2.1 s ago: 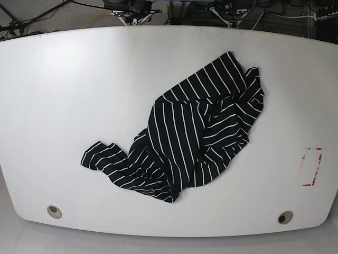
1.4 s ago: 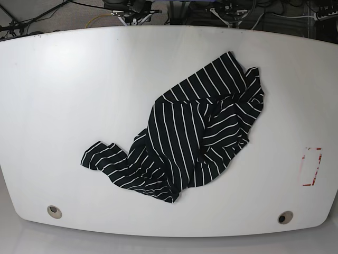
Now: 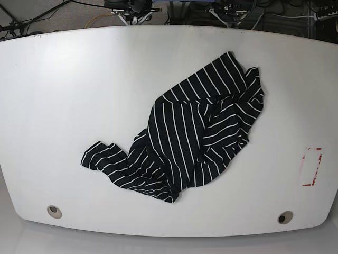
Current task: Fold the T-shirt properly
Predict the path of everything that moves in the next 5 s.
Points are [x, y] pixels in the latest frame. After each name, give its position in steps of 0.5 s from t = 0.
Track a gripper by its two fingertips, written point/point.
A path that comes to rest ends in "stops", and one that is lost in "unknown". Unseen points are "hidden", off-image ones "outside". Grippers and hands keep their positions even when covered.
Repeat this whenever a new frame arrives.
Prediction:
robot's left gripper: [235, 17]/[220, 18] [237, 18]/[221, 19] [242, 22]/[227, 22] [241, 17]/[226, 17] [241, 13]/[226, 13] [245, 9]/[230, 9] [253, 6]/[237, 5] [262, 2]/outside [277, 5]/[258, 4] [296, 23]/[276, 22] [294, 32]/[274, 31]
robot's right gripper: [148, 19]/[142, 19] [148, 18]/[142, 18] [148, 18]/[142, 17] [148, 6]/[142, 6] [147, 6]/[142, 6] [140, 1]/[134, 1] outside outside outside [116, 10]/[109, 10] [113, 49]/[105, 50]

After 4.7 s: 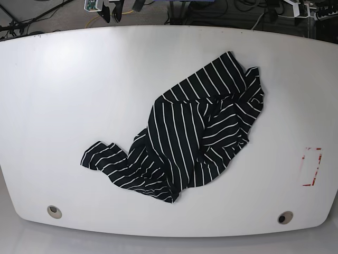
black T-shirt with white stripes: [187, 135] [187, 135] [187, 135] [187, 135] [187, 135] [187, 135] [187, 134] [180, 124] stops
robot's left gripper: [298, 27]/[277, 25] [295, 29]/[275, 29] [296, 32]/[272, 32] [298, 49]/[273, 48] [301, 60]/[276, 59] [301, 68]/[276, 68] [297, 74]/[272, 75] [290, 82]/[266, 82] [266, 95]/[242, 93] [272, 85]/[250, 85] [271, 87]/[250, 87]
robot's right gripper: [115, 23]/[107, 23] [114, 61]/[106, 62] [122, 96]/[114, 98] [128, 139]/[112, 143] [155, 149]/[140, 155] [159, 150]/[146, 153] [161, 146]/[158, 147] [153, 138]/[152, 139] [157, 129]/[148, 132] [156, 125]/[147, 128] [153, 127]/[147, 129]

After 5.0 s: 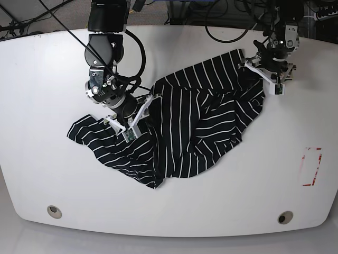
black T-shirt with white stripes: [180, 123] [180, 123] [180, 121] [181, 120] [181, 120] [180, 123] [181, 138] [183, 161] [187, 186] [217, 225] [203, 222]
robot's left gripper: [271, 87]/[250, 87] [258, 87]/[256, 87] [259, 90]/[258, 90] [259, 89]/[258, 89] [259, 89]/[258, 89] [287, 101]/[285, 101] [301, 124]/[300, 124] [315, 175]/[314, 175] [330, 225]/[328, 225] outside outside
robot's right gripper: [153, 127]/[147, 129] [151, 127]/[148, 129] [150, 120]/[146, 122] [156, 114]/[146, 118] [158, 123]/[158, 123] [150, 121]/[149, 121] [126, 133]/[126, 133] [108, 184]/[108, 184] [91, 243]/[90, 243] outside outside

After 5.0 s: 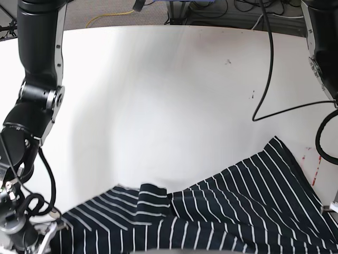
black T-shirt with white stripes: [203, 222] [183, 174] [176, 146] [180, 130] [185, 124] [186, 124] [186, 124] [184, 119] [180, 111] [175, 104] [174, 113]
robot's left gripper: outside [317, 180]/[316, 179] [305, 103]/[304, 102] [316, 84]/[315, 84] [321, 82]/[320, 82] [318, 82]/[317, 82] [317, 82]/[316, 82] [317, 82]/[315, 82] [306, 79]/[305, 79] [296, 66]/[295, 66] [282, 109]/[280, 108]
robot's right gripper: outside [62, 166]/[61, 166] [68, 105]/[68, 105] [70, 84]/[70, 84] [78, 85]/[77, 85] [88, 76]/[87, 75] [92, 67]/[84, 65] [100, 63]/[95, 61] [91, 57]/[91, 57] [88, 44]/[87, 44] [78, 98]/[77, 98]

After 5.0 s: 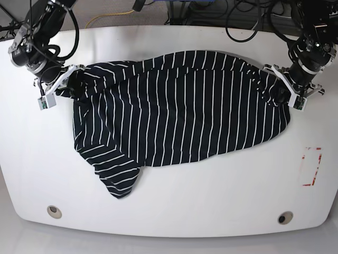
black T-shirt with white stripes: [174, 113] [180, 151] [185, 189] [188, 215] [178, 191] [168, 166] [161, 146] [167, 139] [172, 122] [174, 105] [175, 100]
robot's left gripper: [282, 109]/[280, 108] [282, 157]/[280, 157] [297, 226]/[296, 226] outside outside [302, 207]/[300, 207] [294, 130]/[293, 130] [304, 112]/[303, 112] [317, 84]/[316, 83] [313, 57]/[312, 56] [316, 50]/[315, 50]
robot's right gripper: [78, 98]/[77, 98] [77, 142]/[76, 142] [71, 197]/[71, 198] outside outside [63, 169]/[63, 169] [76, 122]/[76, 122] [81, 97]/[80, 98] [77, 61]/[76, 61] [80, 46]/[79, 47] [79, 40]/[78, 40]

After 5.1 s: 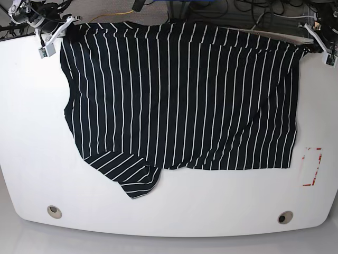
black T-shirt with white stripes: [175, 99] [177, 106] [176, 108] [176, 109] [174, 103] [173, 98] [172, 105] [173, 113] [174, 116] stops
robot's left gripper: [319, 56]/[318, 55] [325, 77]/[324, 77] [317, 103]/[316, 103] [312, 88]/[311, 88] [310, 50]/[309, 50] [310, 44]/[309, 44] [312, 75]/[311, 75] [305, 100]/[304, 100] [297, 111]/[296, 111] [299, 115]/[282, 107] [301, 103]/[285, 94]
robot's right gripper: [76, 40]/[76, 41] [78, 52]/[77, 52] [73, 78]/[73, 78] [69, 72]/[68, 72] [63, 54]/[63, 54] [58, 46]/[57, 46] [60, 64]/[60, 64] [65, 87]/[64, 86] [67, 91]/[58, 90] [82, 70]/[66, 68] [98, 74]/[84, 72]

